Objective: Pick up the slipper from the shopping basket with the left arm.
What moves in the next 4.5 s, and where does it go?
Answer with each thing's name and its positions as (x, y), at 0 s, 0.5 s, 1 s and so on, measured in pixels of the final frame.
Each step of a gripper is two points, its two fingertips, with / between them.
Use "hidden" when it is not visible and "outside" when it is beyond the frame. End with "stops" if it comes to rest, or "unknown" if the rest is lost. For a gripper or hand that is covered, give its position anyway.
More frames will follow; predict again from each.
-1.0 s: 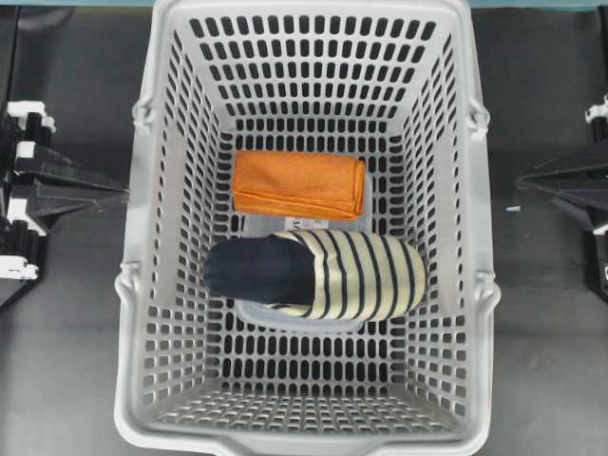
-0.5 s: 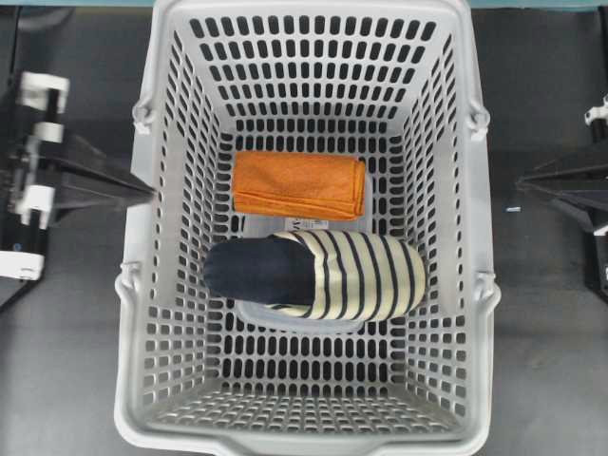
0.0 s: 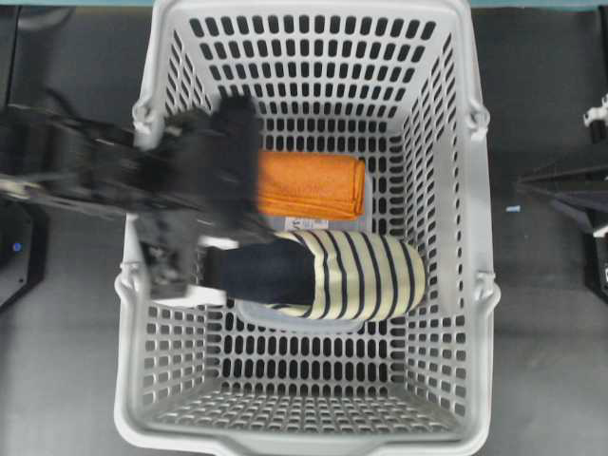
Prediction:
striped slipper with navy insole: (314, 275) (314, 275) (311, 275) (307, 276) (312, 269) (324, 256) (331, 246) (322, 246) (318, 246) (314, 248)
robot's left gripper: (280, 230)/(280, 237) (344, 241)/(341, 281) (344, 242)/(343, 314) (322, 262)/(321, 288) (346, 264)/(345, 275) (365, 230)/(365, 244) (359, 230)/(359, 244) (349, 231)/(349, 245) stops
robot's right gripper: (541, 197)/(539, 182) (541, 206)/(539, 191) (539, 209)/(537, 194) stops

